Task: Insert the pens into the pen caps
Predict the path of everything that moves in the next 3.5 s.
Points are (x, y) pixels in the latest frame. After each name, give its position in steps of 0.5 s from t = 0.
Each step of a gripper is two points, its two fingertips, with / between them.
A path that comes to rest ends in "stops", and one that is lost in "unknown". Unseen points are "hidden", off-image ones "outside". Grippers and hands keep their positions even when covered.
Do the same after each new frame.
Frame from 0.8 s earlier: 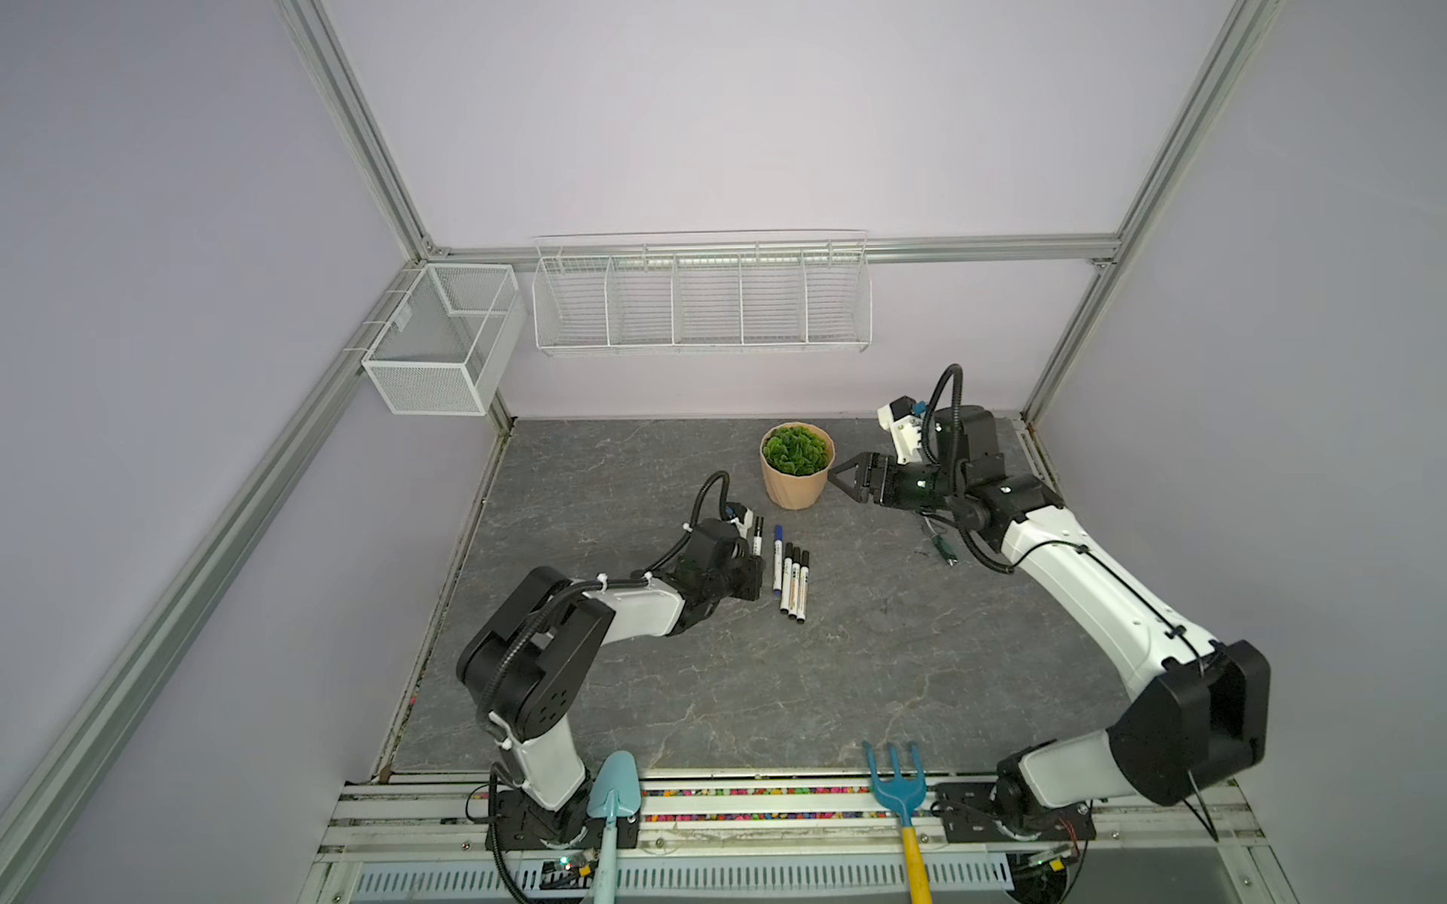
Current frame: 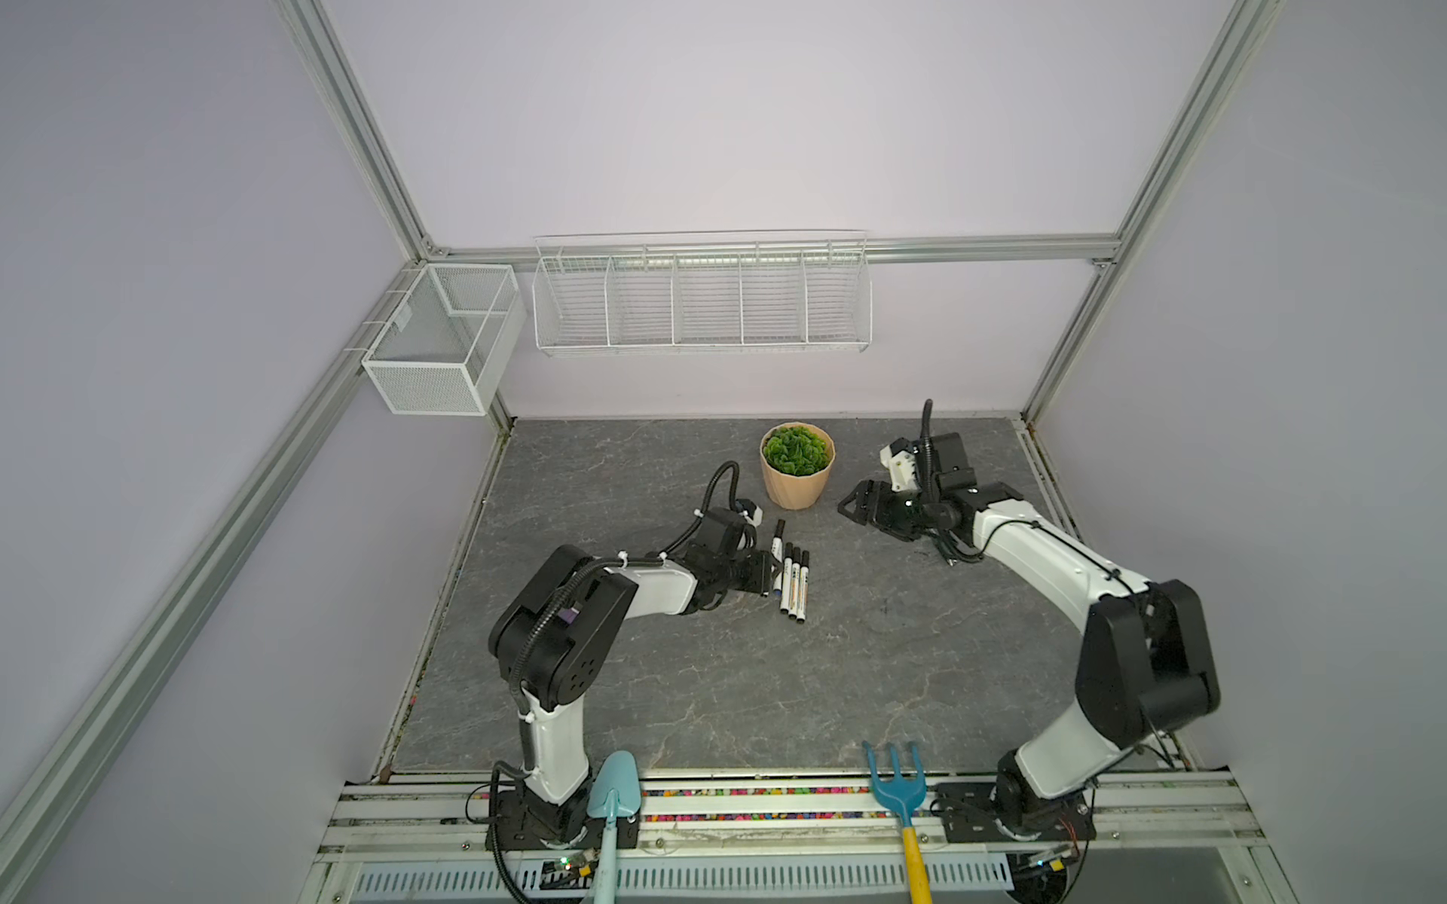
white pen with black cap: (755, 545) (762, 565) (780, 572) (775, 583) (773, 596) (763, 599) stops
left gripper: (773, 576)/(769, 558) (773, 579)/(769, 565) (778, 581)/(773, 572) (778, 585)/(773, 565) (725, 573)/(724, 542) (620, 544)/(584, 534) (623, 542)/(585, 535) (605, 539)/(563, 532)
right gripper: (839, 511)/(843, 502) (778, 545)/(780, 533) (780, 547)/(778, 533) (775, 536)/(778, 527) (882, 527)/(886, 503) (916, 550)/(923, 527) (912, 545)/(920, 523) (928, 563)/(935, 541)

